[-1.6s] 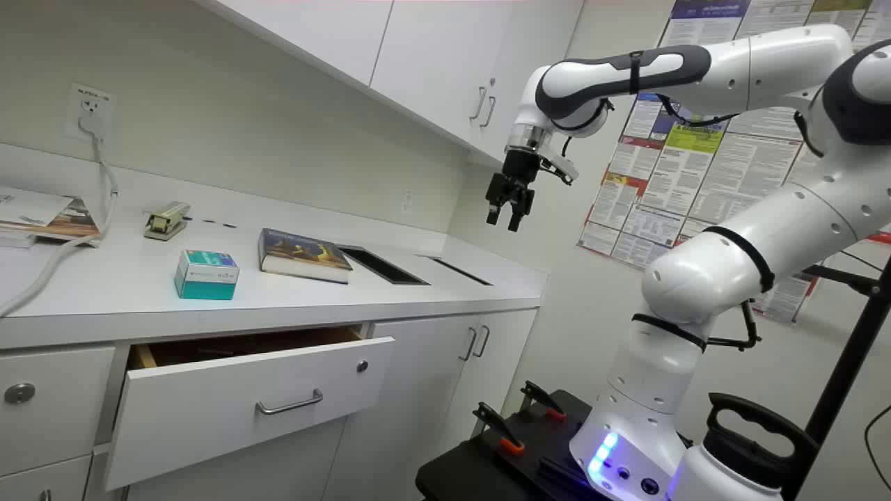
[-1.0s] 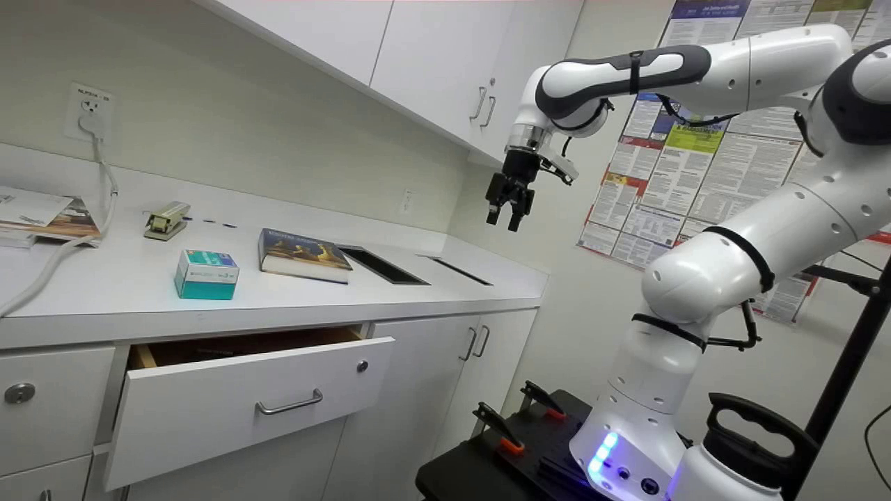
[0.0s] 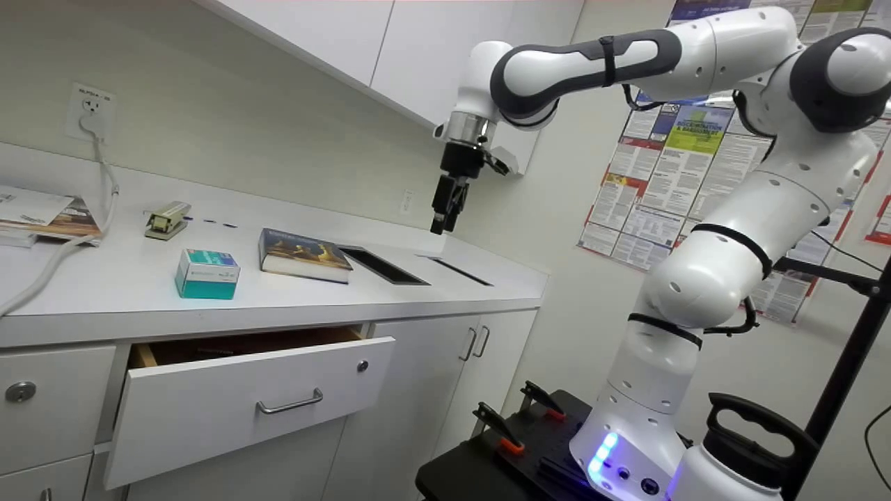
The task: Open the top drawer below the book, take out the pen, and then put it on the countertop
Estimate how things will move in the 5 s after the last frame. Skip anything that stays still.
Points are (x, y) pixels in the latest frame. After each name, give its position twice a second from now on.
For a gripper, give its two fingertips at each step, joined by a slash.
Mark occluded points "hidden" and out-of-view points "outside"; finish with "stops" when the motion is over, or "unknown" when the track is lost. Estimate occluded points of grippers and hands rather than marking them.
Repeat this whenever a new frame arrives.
white-fronted wooden drawer: (246, 395) (246, 395) (246, 395) (246, 395) (246, 395) (246, 395) (246, 395) (249, 396) (257, 403) (266, 410) (279, 420)
gripper: (446, 231)/(435, 233) (417, 238)/(412, 243) (408, 245)/(411, 255) (367, 275)/(385, 297) (335, 304)/(360, 329) (334, 309)/(361, 336) (318, 336)/(349, 364) (302, 354)/(324, 377) (300, 362)/(309, 371) (312, 376)/(320, 384) (341, 407)/(350, 417)

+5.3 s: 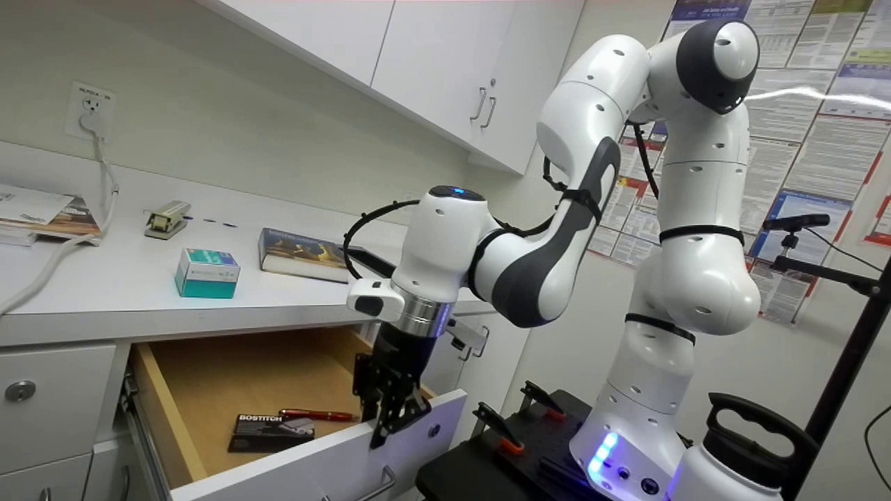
black Bostitch staple box: (273, 433) (283, 447) stops
gripper: (363, 432)/(374, 444) (380, 447)/(391, 460) (370, 437)/(393, 468) (359, 370)/(379, 412) (378, 329)/(391, 358) (359, 351)/(379, 379) (354, 350)/(373, 379) (351, 367)/(368, 400) (331, 387)/(346, 421) (313, 406)/(321, 429) (308, 414)/(310, 422)

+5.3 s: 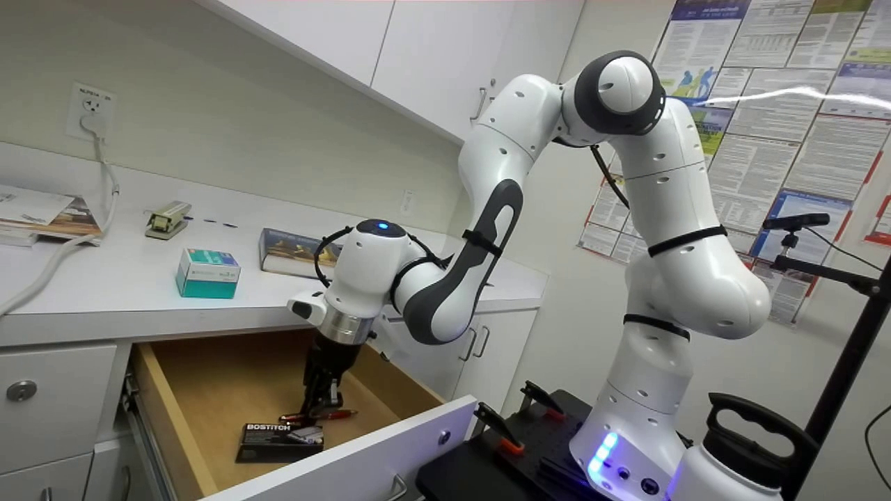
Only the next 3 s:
red pen: (317, 416) (321, 373) (341, 295) (354, 262) (334, 267) (310, 278) (300, 283)
gripper: (305, 415)/(307, 423) (302, 382)/(304, 390) (327, 296)/(329, 303) (347, 253)/(347, 259) (330, 260)/(328, 264) (297, 272)/(294, 277) (288, 262)/(279, 280)

